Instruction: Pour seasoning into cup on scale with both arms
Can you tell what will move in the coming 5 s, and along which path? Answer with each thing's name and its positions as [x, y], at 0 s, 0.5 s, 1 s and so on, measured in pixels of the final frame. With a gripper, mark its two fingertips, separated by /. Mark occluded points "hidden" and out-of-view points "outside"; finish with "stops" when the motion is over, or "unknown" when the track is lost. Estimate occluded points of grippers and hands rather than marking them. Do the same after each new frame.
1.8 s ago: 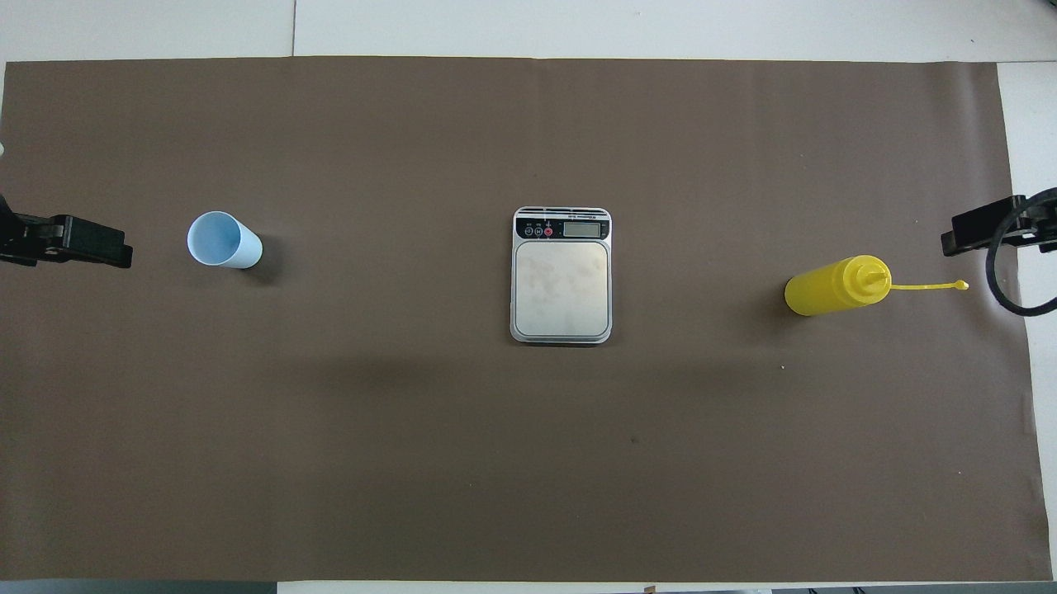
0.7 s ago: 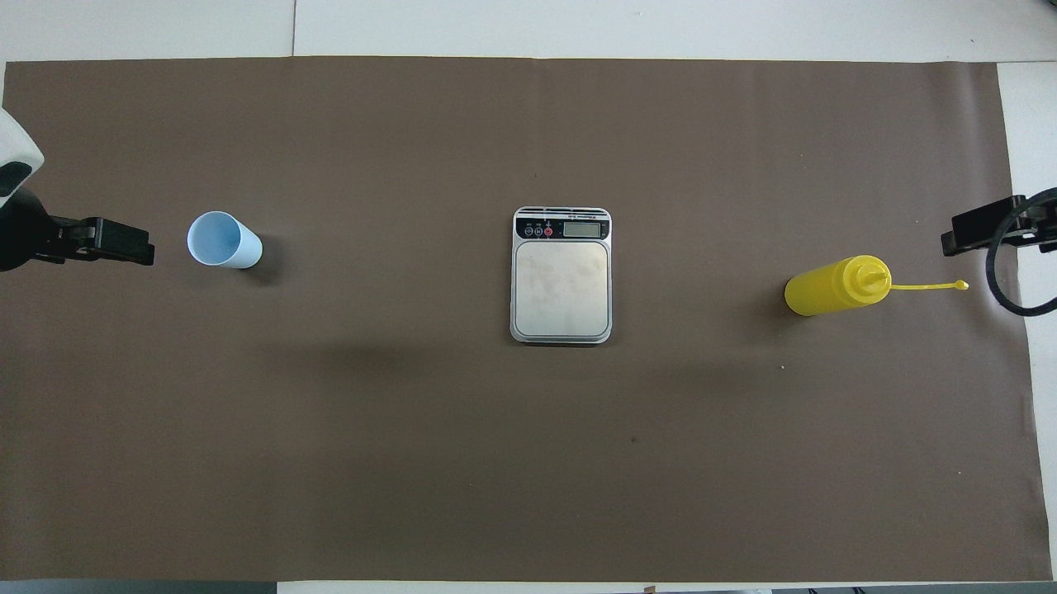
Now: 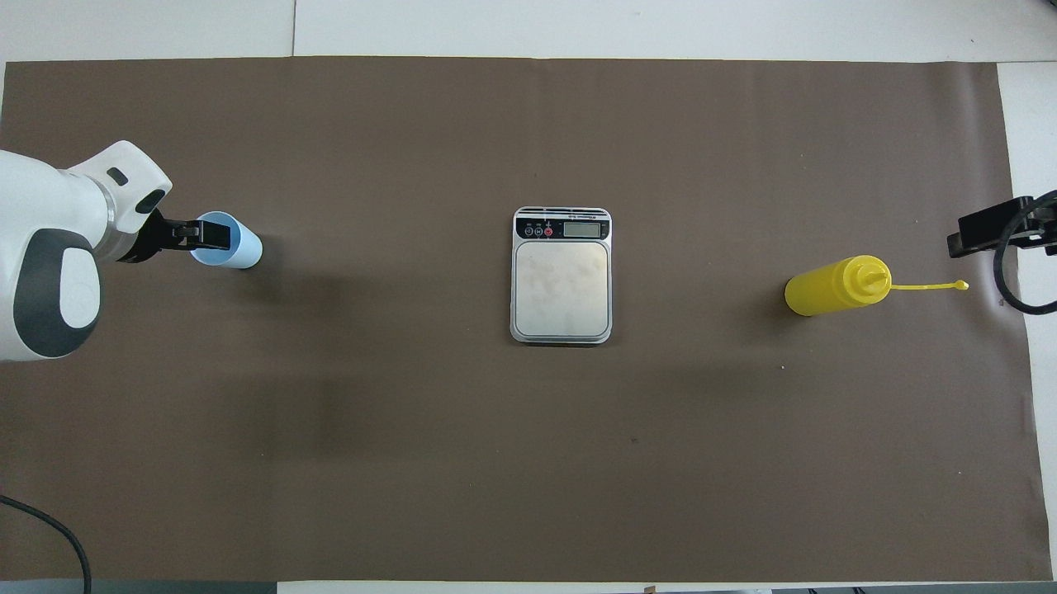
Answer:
light blue cup: [225, 241] [225, 241] [221, 243] [306, 245] [461, 280] [535, 280] [562, 273] stops
robot's left gripper: [221, 238]/[158, 240] [225, 237]/[178, 240] [208, 245]/[204, 245] [276, 244]/[273, 245] [446, 288]/[443, 289] [537, 287]/[533, 288] [541, 277]/[538, 278] [545, 277]/[529, 283] [535, 265]/[472, 288] [427, 268]/[360, 282] [274, 234]/[203, 244]
robot's right gripper: [1050, 243]/[959, 246] outside/[1021, 208] outside [1049, 304]/[1043, 236] [967, 313]/[966, 252] [940, 305]/[935, 244] [919, 300]/[918, 238] [864, 296]/[864, 235] [848, 302]/[850, 241] [838, 318]/[839, 257] [817, 319]/[820, 259]

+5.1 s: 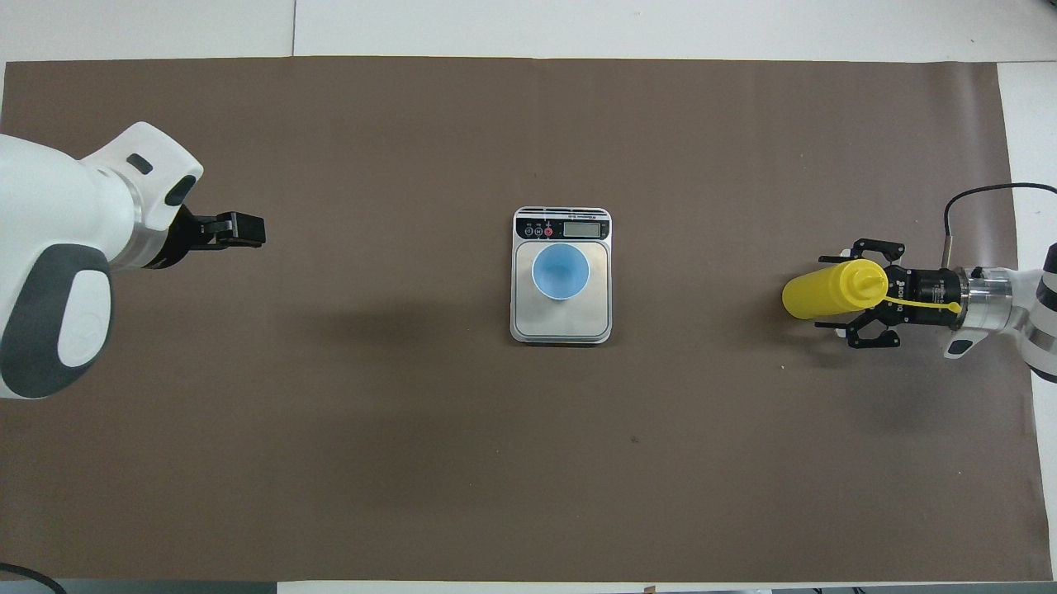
yellow squeeze bottle: [834, 289] [834, 287] [828, 274] [786, 240] [716, 218] [679, 219] [651, 219] [632, 215] [624, 223] stops
robot's left gripper: [253, 235]/[181, 244] [156, 244]/[73, 251] [119, 254]/[28, 259] [121, 264]/[32, 265] stops
robot's right gripper: [815, 320]/[819, 261] [807, 315]/[811, 258] [793, 302]/[797, 264] [764, 260]/[768, 226] [706, 242]/[708, 208] [706, 234]/[700, 200] [689, 222]/[677, 190] [678, 211]/[662, 182] [677, 212]/[659, 184] [691, 205]/[671, 178] [681, 206]/[661, 178]

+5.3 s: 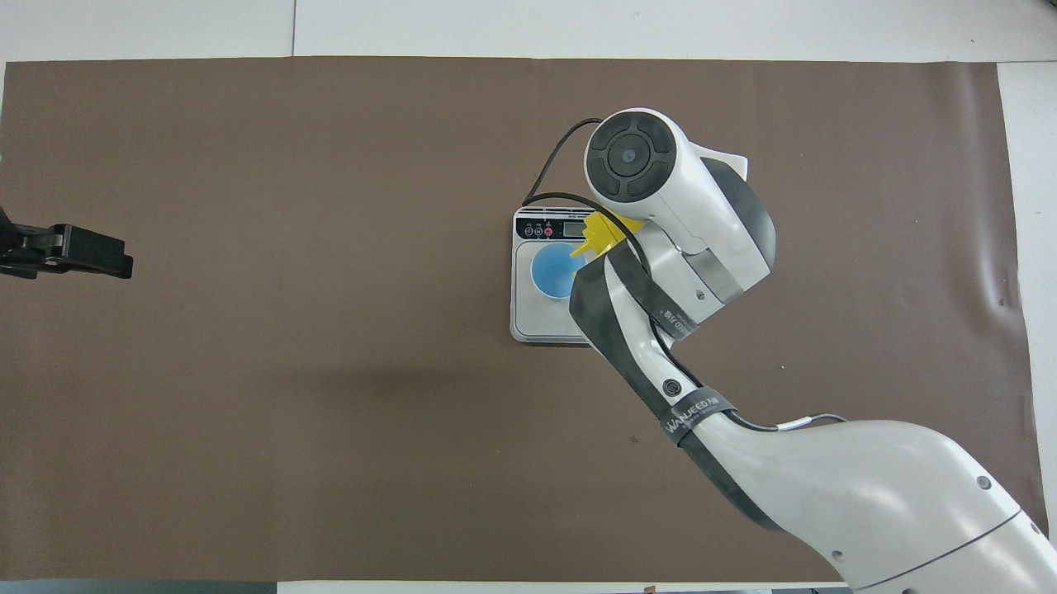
yellow squeeze bottle: [614, 224] [622, 203] [740, 140] [908, 133] [898, 226] [870, 262] [854, 272] [860, 266] [866, 266] stops
robot's right gripper: [680, 207]/[660, 180] [680, 204]/[662, 175] [762, 168]/[756, 132] [863, 170]/[870, 132] [846, 245]/[857, 214] [823, 272]/[835, 243] [807, 281]/[819, 252] [815, 274]/[827, 246] [820, 287]/[842, 234] [852, 297]/[877, 243] [922, 321]/[940, 260]

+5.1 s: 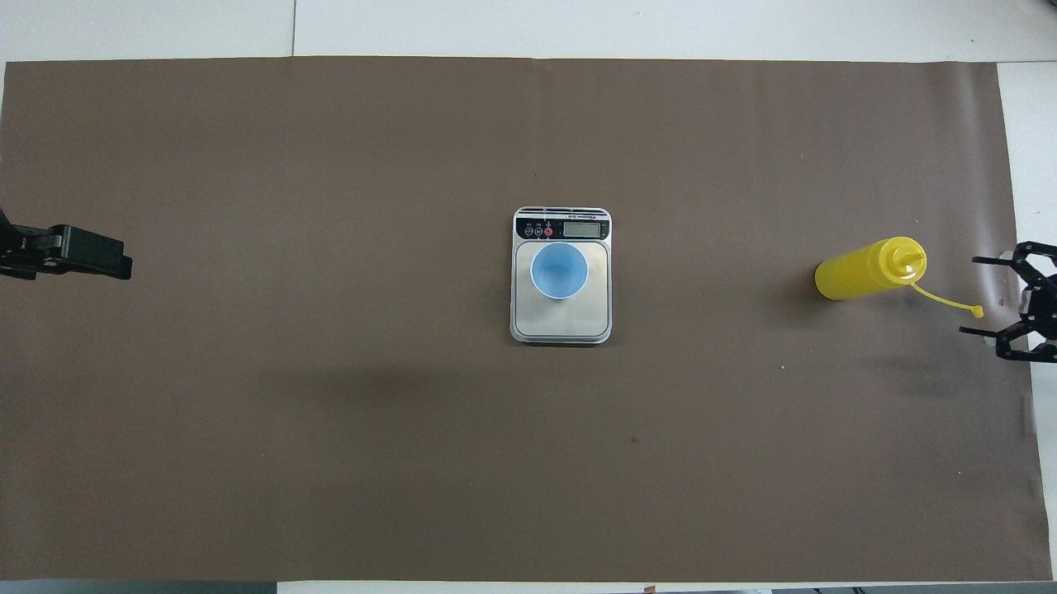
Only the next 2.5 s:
robot's right gripper: [962, 324]/[975, 260] outside outside/[1027, 187] [1035, 252]/[981, 184] [1048, 266]/[959, 237] [1053, 255]/[964, 244]

